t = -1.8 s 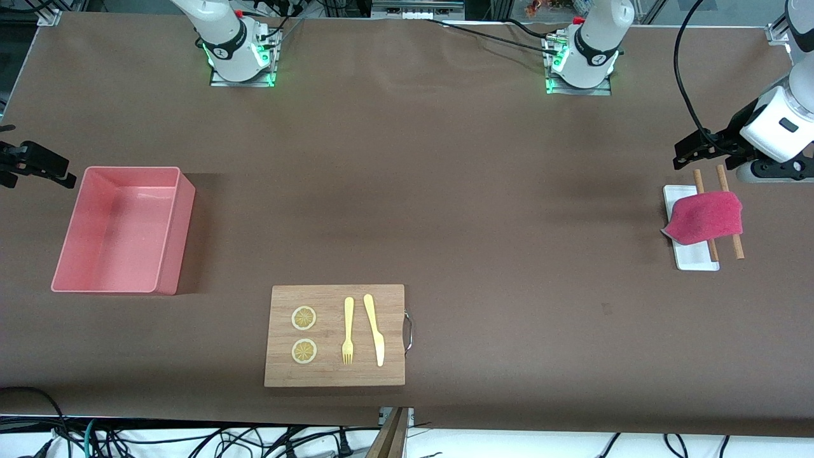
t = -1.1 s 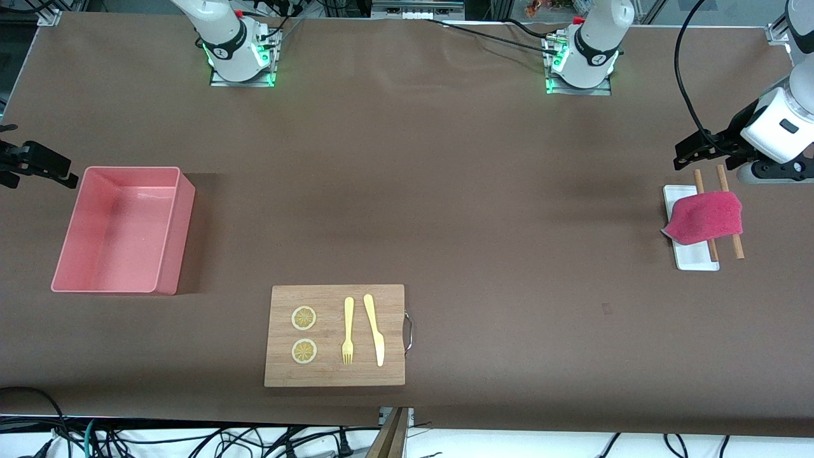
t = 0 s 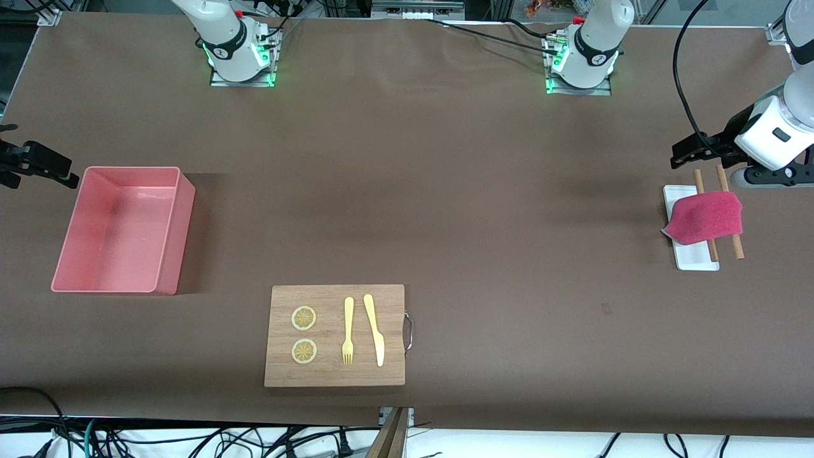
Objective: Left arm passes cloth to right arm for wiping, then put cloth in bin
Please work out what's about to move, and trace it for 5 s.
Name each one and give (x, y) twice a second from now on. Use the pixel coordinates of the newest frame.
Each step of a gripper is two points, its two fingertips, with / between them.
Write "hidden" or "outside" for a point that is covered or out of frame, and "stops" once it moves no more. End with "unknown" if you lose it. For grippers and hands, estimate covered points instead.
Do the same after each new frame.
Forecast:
robot's left gripper: (673, 164)/(720, 163) (674, 162)/(721, 162) (676, 162)/(722, 163) (682, 163)/(728, 164) (728, 169)/(774, 179) (786, 155)/outside (789, 167)/outside (752, 189)/(770, 220) (739, 205)/(754, 235) (725, 213)/(733, 233) (728, 225)/(728, 226)
robot's right gripper: (20, 183)/(74, 183) (20, 183)/(74, 183) (20, 183)/(74, 183) (20, 184)/(74, 184) (21, 185)/(75, 184) (21, 185)/(75, 185) (24, 187)/(78, 186) (45, 190)/(94, 190) (59, 197)/(105, 200) (104, 205)/(146, 215) (144, 208)/(182, 225)

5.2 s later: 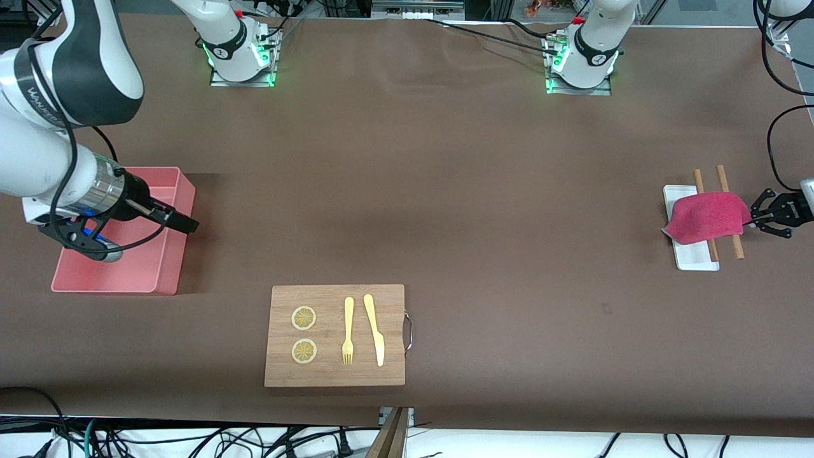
pink cloth: (707, 216) (721, 216) (703, 222) (679, 229) (606, 246) (541, 260) (499, 254) (456, 247) (430, 245) (430, 246) (421, 254)
robot's left gripper: (737, 224)/(737, 225) (780, 204)/(780, 205) (775, 190)/(776, 191) (719, 198)/(720, 199) (625, 210)/(626, 210) (538, 228)/(539, 228) (456, 237)/(457, 237) (418, 218)/(419, 218) (411, 213)/(412, 212) (411, 213)/(412, 213) (414, 220)/(421, 215)
robot's right gripper: (158, 208)/(194, 227) (201, 210)/(232, 235) (242, 210)/(266, 240) (291, 221)/(305, 257) (332, 234)/(338, 271) (370, 241)/(371, 278) (399, 238)/(399, 273) (406, 237)/(405, 272) (410, 248)/(410, 265) (411, 257)/(411, 258) (407, 261)/(407, 261)

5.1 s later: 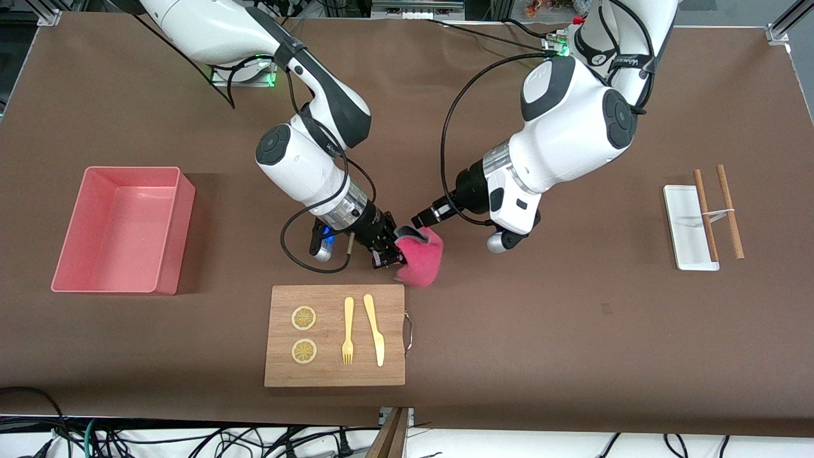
pink cloth: (420, 256) (423, 266) (394, 208) (378, 199) (309, 213) (253, 222) (274, 222) (308, 222) (346, 223) (324, 226) (277, 234)
robot's left gripper: (414, 221)/(425, 214) (467, 225)/(498, 207) (553, 216)/(591, 210) (613, 208)/(657, 217) (661, 189)/(711, 202) (675, 171)/(726, 182) stops
robot's right gripper: (407, 261)/(407, 262) (409, 248)/(409, 249) (383, 192)/(384, 193) (344, 188)/(345, 188) (262, 215)/(263, 215) (204, 224)/(205, 224) (246, 228)/(246, 228) (323, 226)/(323, 226) (359, 225)/(360, 226) (299, 231)/(299, 232) (233, 234)/(234, 235)

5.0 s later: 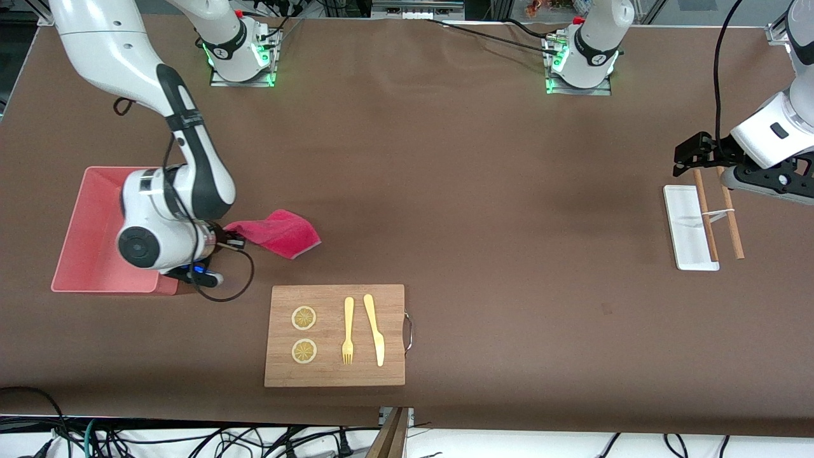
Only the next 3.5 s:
pink cloth: (277, 234) (217, 232) (133, 198) (136, 206) (141, 215) (143, 221) (142, 224) (140, 227)
robot's right gripper: (233, 234)/(234, 235) (179, 207)/(180, 208) (73, 177)/(74, 177) (67, 189)/(68, 189) (101, 221)/(102, 221) (103, 232)/(122, 231) (53, 217)/(96, 216) (55, 180)/(104, 180)

